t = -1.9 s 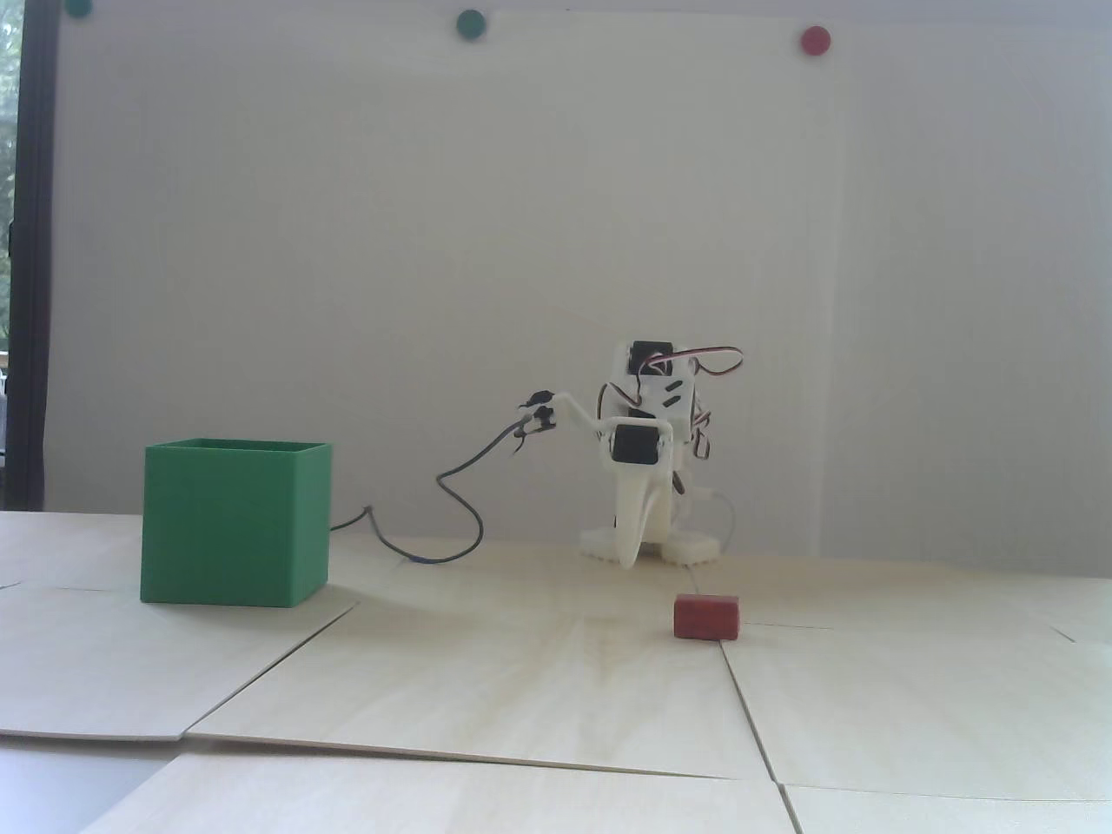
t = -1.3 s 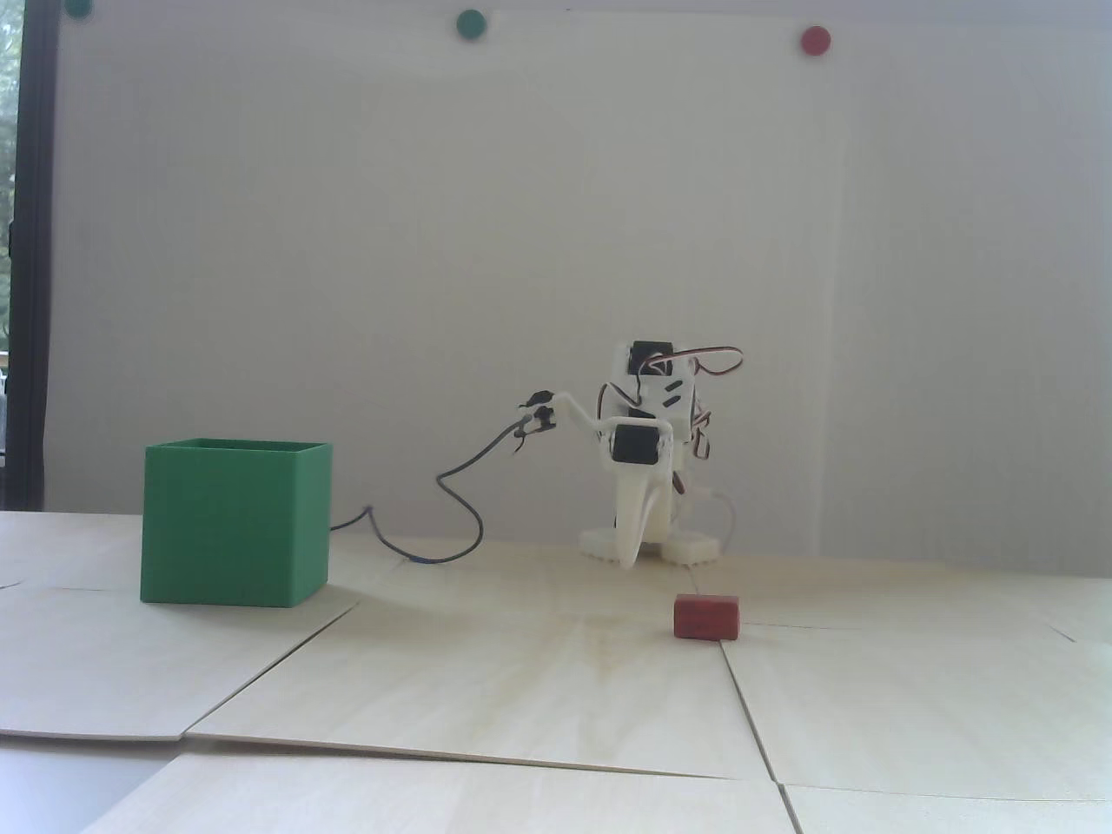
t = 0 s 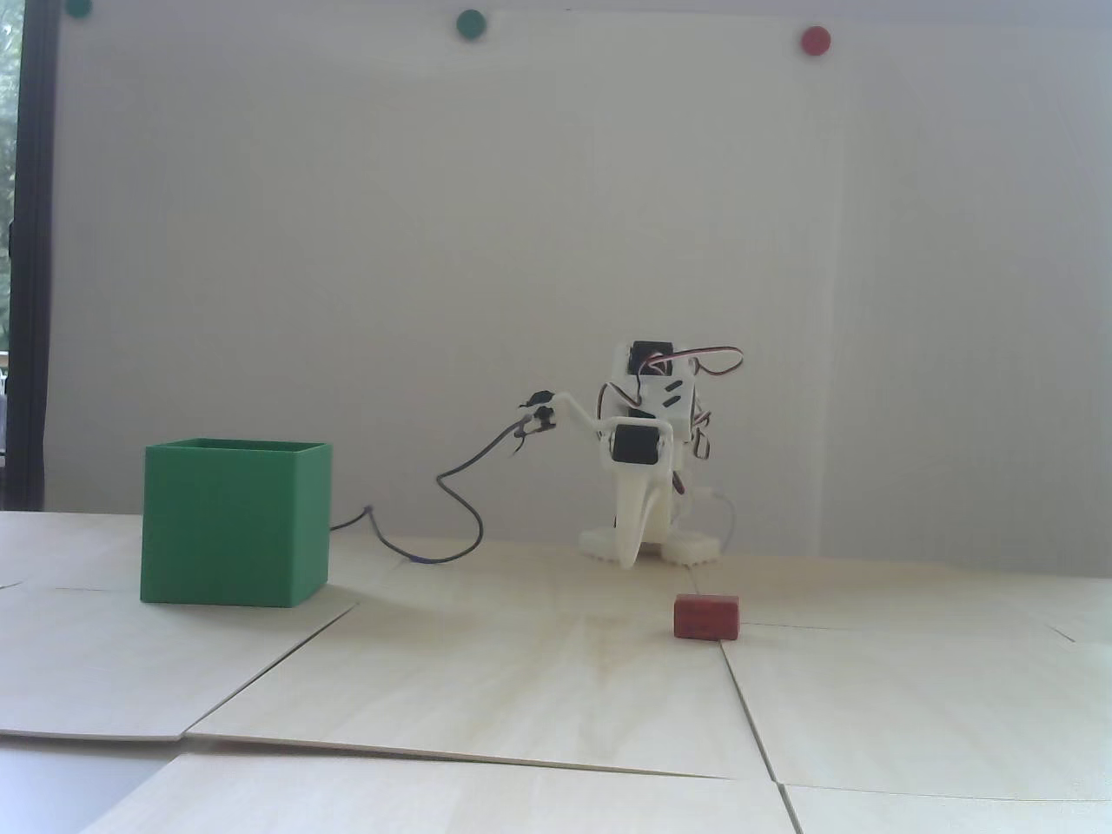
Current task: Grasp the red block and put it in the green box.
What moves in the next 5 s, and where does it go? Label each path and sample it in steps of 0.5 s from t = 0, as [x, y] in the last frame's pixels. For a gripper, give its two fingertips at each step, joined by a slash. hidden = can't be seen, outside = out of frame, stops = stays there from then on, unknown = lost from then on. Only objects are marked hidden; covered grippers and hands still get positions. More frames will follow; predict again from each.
gripper: [630, 546]/[630, 546] [630, 547]/[630, 547] [649, 548]/[649, 548] [653, 438]/[655, 435] [641, 491]/[647, 490] [672, 492]/[679, 491] [708, 500]/[716, 500] [708, 538]/[745, 538] [709, 538]/[760, 538] [699, 574]/[750, 576] [704, 565]/[755, 566]

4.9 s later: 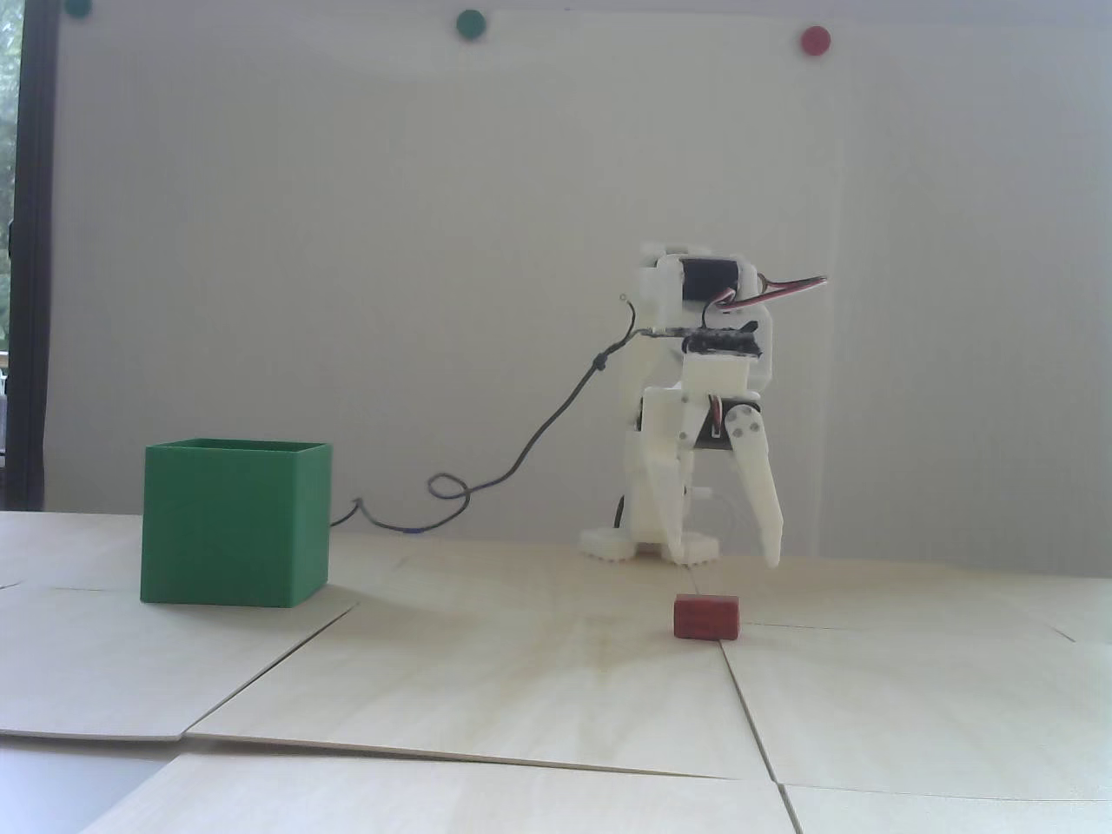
red block: [705, 617] [705, 617] [705, 617] [705, 617] [705, 617] [705, 617] [705, 617] [705, 617] [696, 597] [672, 547] [647, 498]
gripper: [702, 563]/[753, 565] [699, 572]/[751, 573] [696, 577]/[747, 579] [691, 595]/[742, 598] [696, 576]/[748, 578] [689, 598]/[740, 601] [687, 616]/[738, 619] [686, 623]/[738, 627] [686, 623]/[738, 627] [686, 623]/[718, 624] [663, 600]/[696, 602]

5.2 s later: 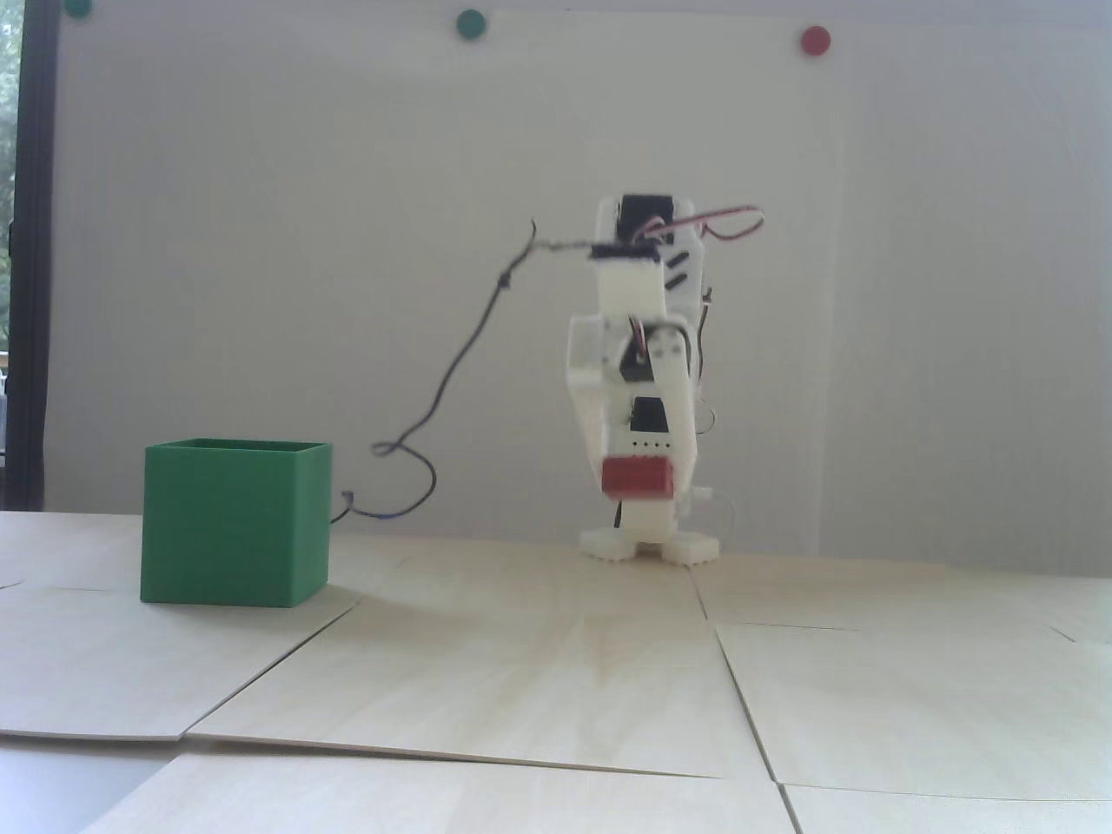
red block: [638, 478] [480, 402] [321, 327] [269, 403] [254, 400] hidden hidden hidden hidden hidden hidden
gripper: [627, 502]/[659, 503] [454, 344]/[477, 342] [318, 336]/[330, 334] [268, 411]/[277, 410] [254, 407]/[264, 405] [271, 411]/[291, 410] [412, 400]/[441, 397] [595, 455]/[636, 452] [653, 559]/[684, 559] [664, 577]/[665, 577] [641, 574]/[642, 574]

